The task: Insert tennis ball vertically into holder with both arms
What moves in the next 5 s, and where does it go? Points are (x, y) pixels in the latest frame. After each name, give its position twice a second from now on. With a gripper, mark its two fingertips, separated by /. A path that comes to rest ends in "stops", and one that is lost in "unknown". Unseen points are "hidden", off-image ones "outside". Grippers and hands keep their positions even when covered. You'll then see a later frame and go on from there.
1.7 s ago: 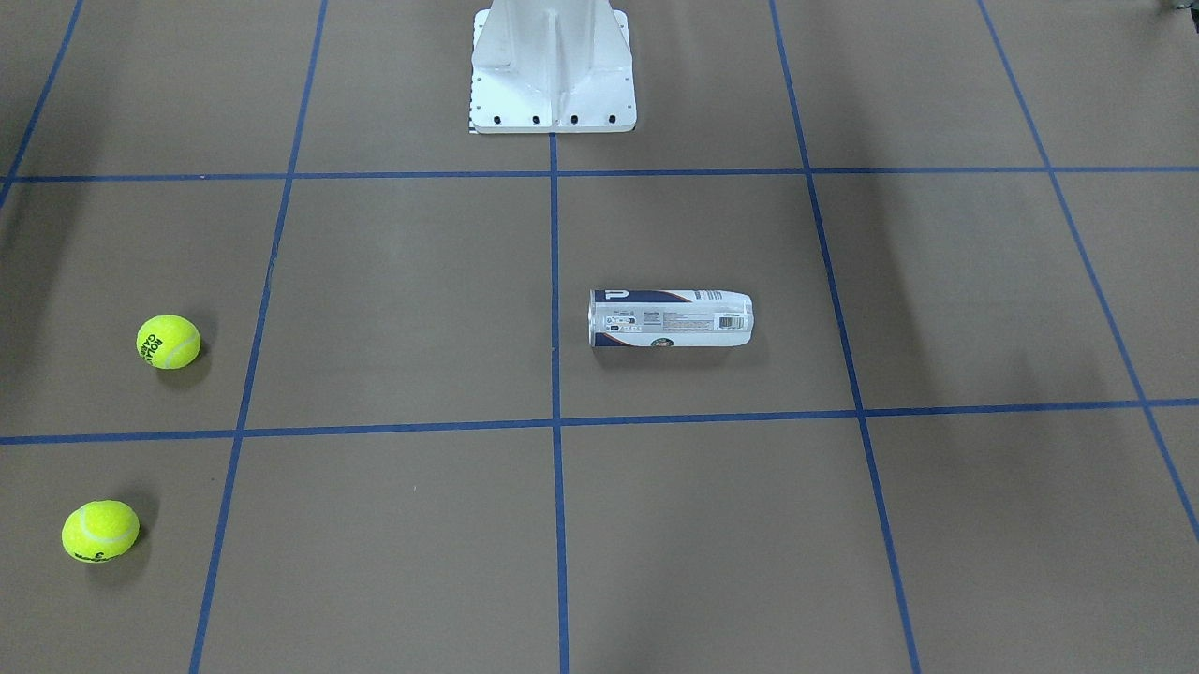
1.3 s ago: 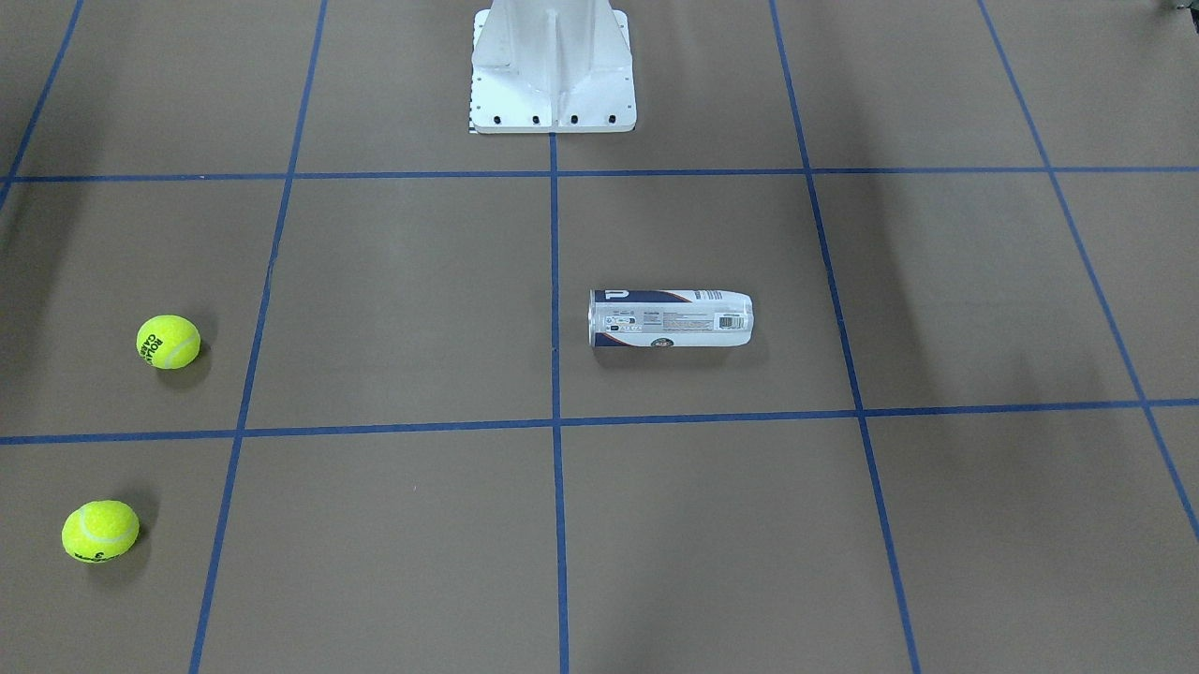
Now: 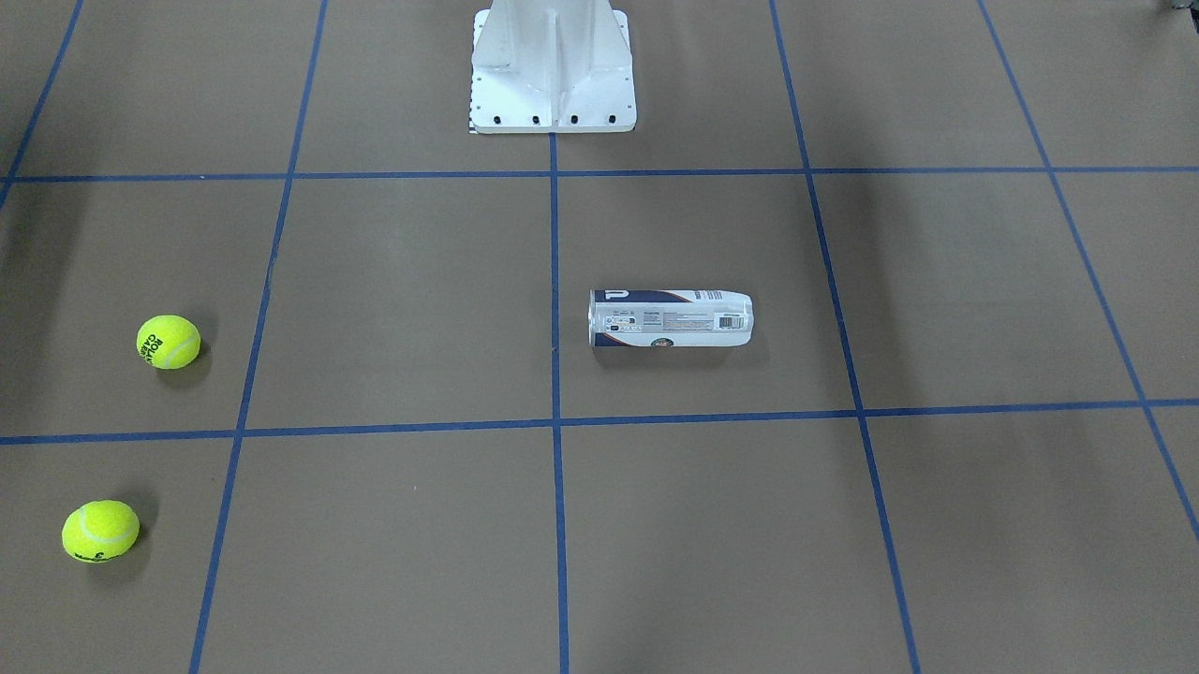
robot's left gripper: outside outside outside/(1141, 324) (1066, 398)/(987, 347) (844, 403)/(784, 338) (714, 393)/(665, 332) (658, 337)/(633, 282) (629, 318)/(619, 267) (622, 326)/(618, 276) (613, 333)/(609, 283) (609, 350)/(603, 300)

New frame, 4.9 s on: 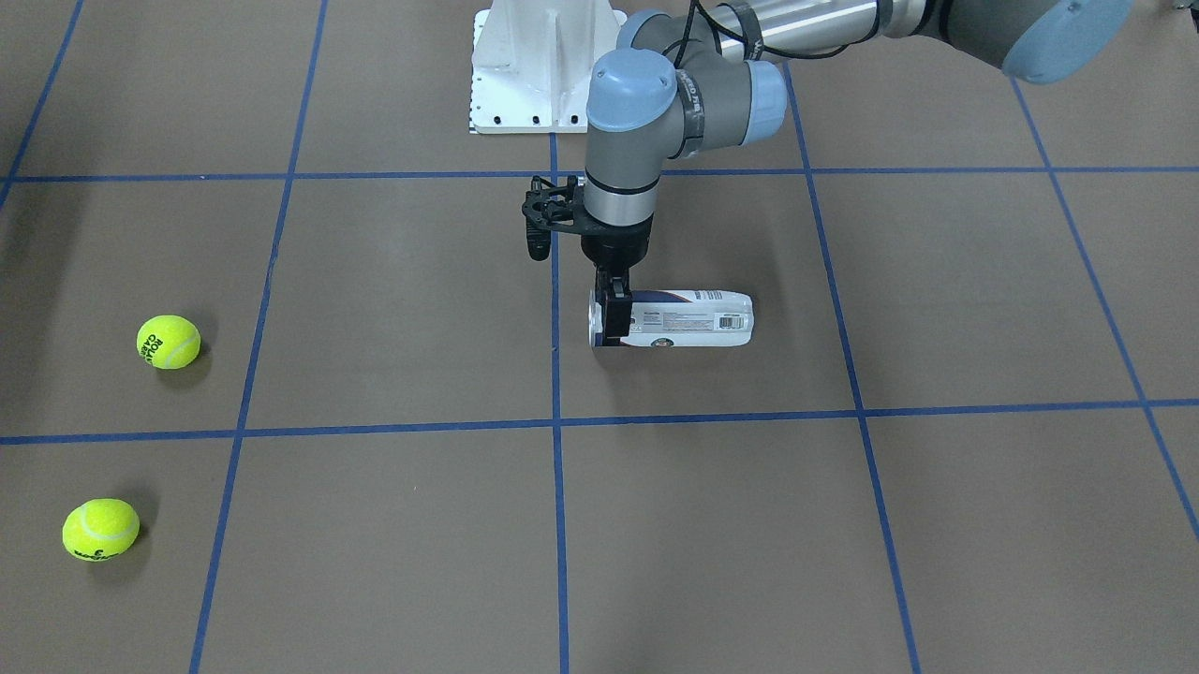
white and blue tennis ball can: (671, 318) (671, 320) (672, 321) (672, 322) (668, 320) (665, 319) (630, 307) (571, 289) (523, 280) (515, 286) (548, 319)
robot's left gripper: (610, 345)/(604, 295) (606, 350)/(600, 301) (598, 344)/(593, 295) (603, 349)/(597, 300) (609, 359)/(600, 310) (605, 358)/(597, 316) (567, 343)/(559, 302) (495, 302)/(483, 256) (460, 280)/(447, 229) (487, 275)/(466, 221) (541, 317)/(511, 263)

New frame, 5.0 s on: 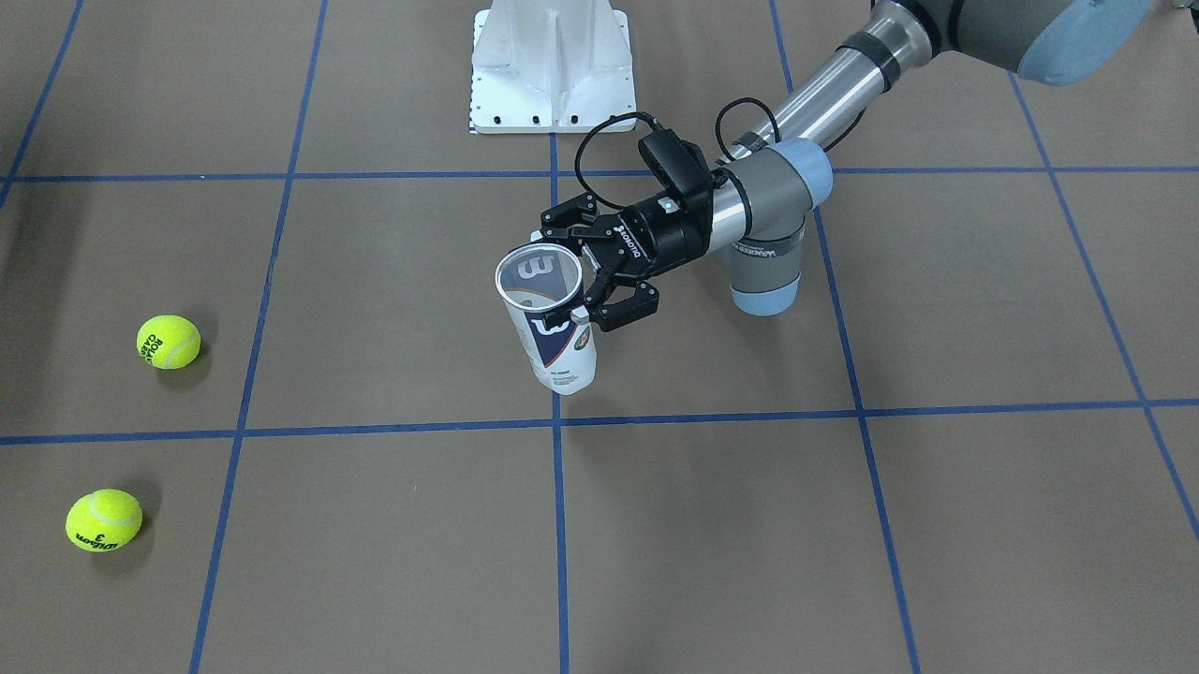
white and blue tennis ball can: (549, 320) (545, 320) (541, 320) (548, 328) (557, 338) stops
robot's left gripper: (542, 319)/(511, 265) (545, 335)/(512, 281) (541, 329)/(506, 273) (557, 345)/(515, 289) (570, 350)/(528, 296) stops
robot's right gripper: outside outside outside outside outside outside outside outside (117, 355)/(47, 351) (196, 358)/(129, 352) (200, 348)/(131, 344)

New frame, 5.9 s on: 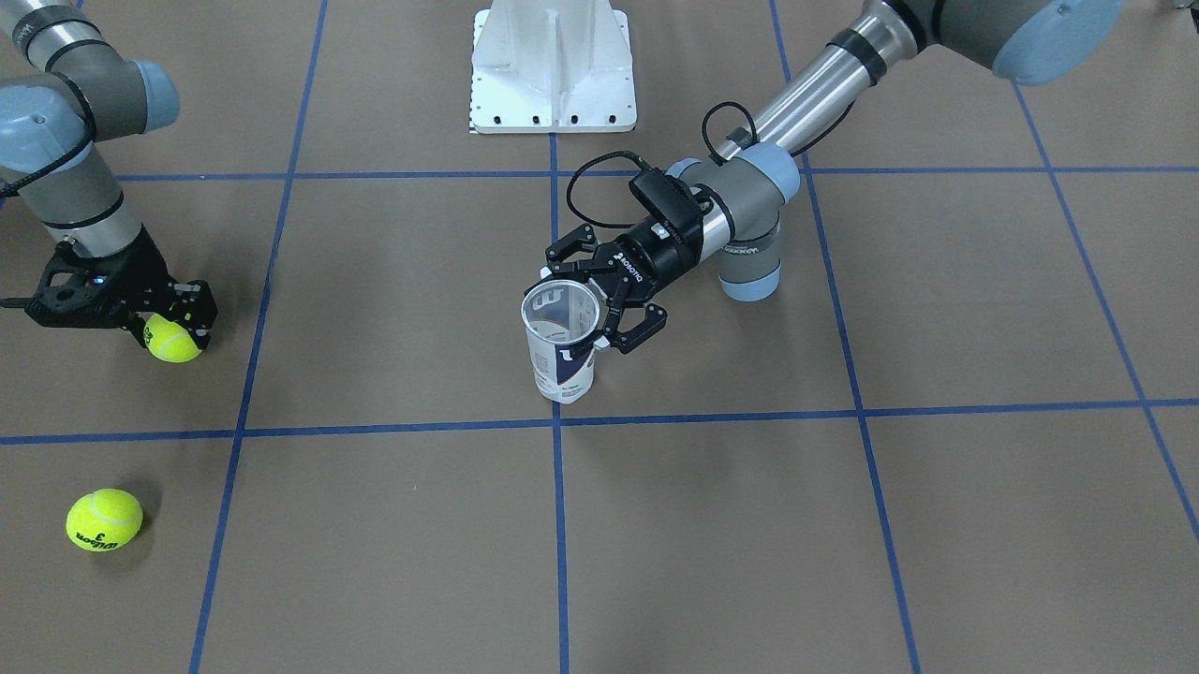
yellow tennis ball with black lettering: (174, 335) (243, 306) (329, 281) (461, 269) (524, 266) (534, 270) (544, 274) (550, 282) (554, 292) stops
robot's right gripper: (200, 346)/(149, 344) (242, 320)/(185, 315) (356, 295)/(297, 282) (506, 293)/(446, 275) (580, 294)/(517, 273) (587, 293)/(527, 272) (577, 295)/(520, 274) (577, 293)/(518, 273) (588, 290)/(508, 263) (590, 287)/(508, 262) (561, 287)/(475, 267)

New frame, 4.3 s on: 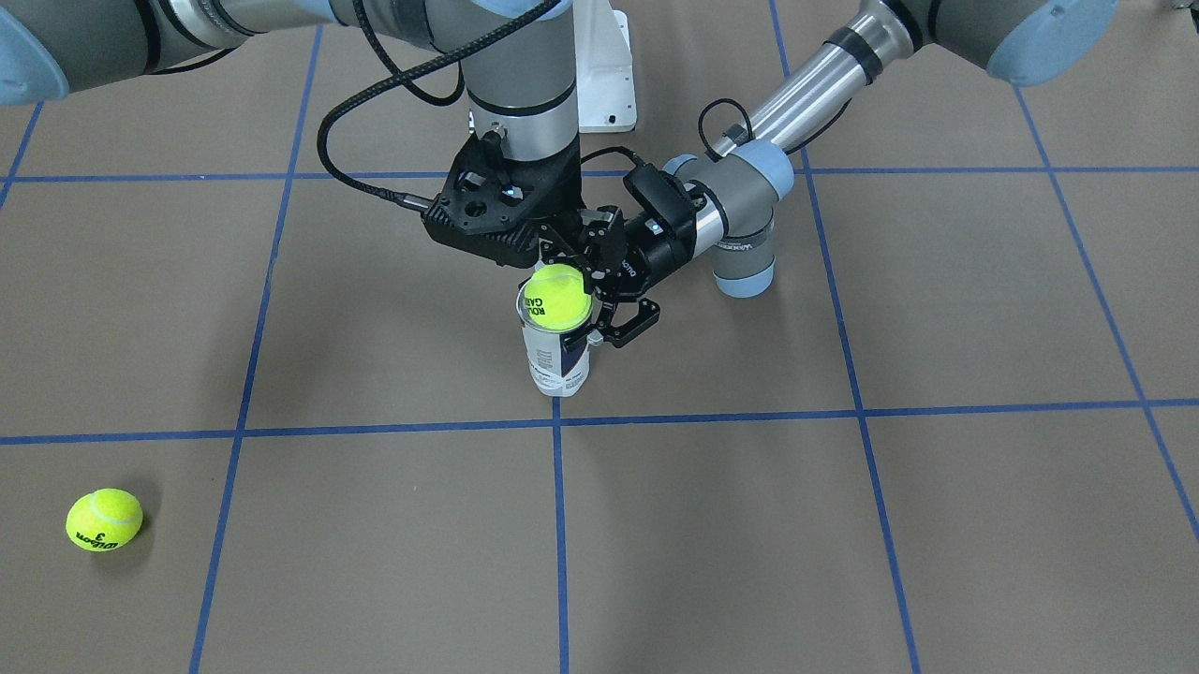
yellow Wilson tennis ball: (103, 520) (103, 520) (103, 520) (103, 520) (103, 520) (103, 520) (105, 520) (107, 519) (117, 519) (177, 480) (284, 385)
robot's right gripper: (589, 289)/(508, 263) (585, 286)/(501, 263) (470, 308)/(378, 294) (246, 376)/(140, 375) (97, 498)/outside (81, 523)/outside (115, 510)/(28, 524) (132, 508)/(48, 521) (139, 510)/(78, 521) (190, 496)/(131, 502) (303, 387)/(247, 381)

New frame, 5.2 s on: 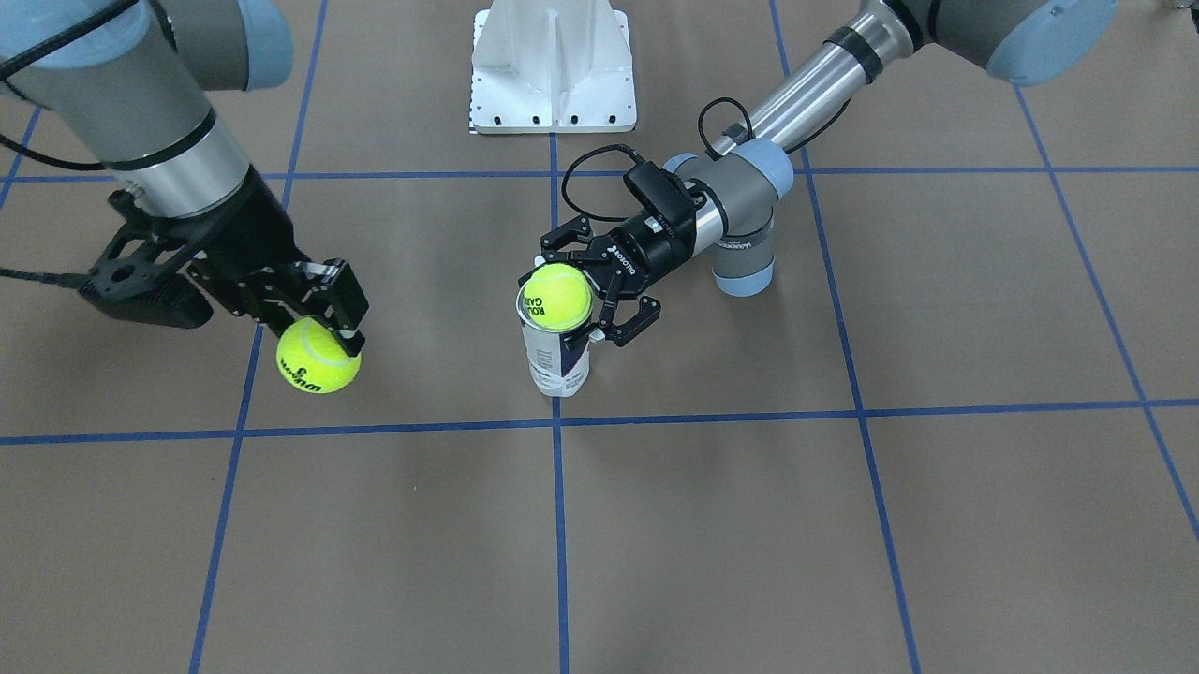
yellow Wilson tennis ball: (318, 354) (429, 280) (514, 231) (530, 245) (546, 260) (552, 270) (556, 282) (560, 293) (564, 300) stops
robot's right gripper: (354, 350)/(298, 342) (498, 267)/(440, 255) (555, 222)/(495, 208) (567, 240)/(509, 224) (588, 267)/(530, 248) (585, 273)/(529, 253) (586, 273)/(529, 255) (598, 270)/(524, 248) (605, 267)/(522, 244) (606, 265)/(523, 245) (579, 277)/(550, 271)

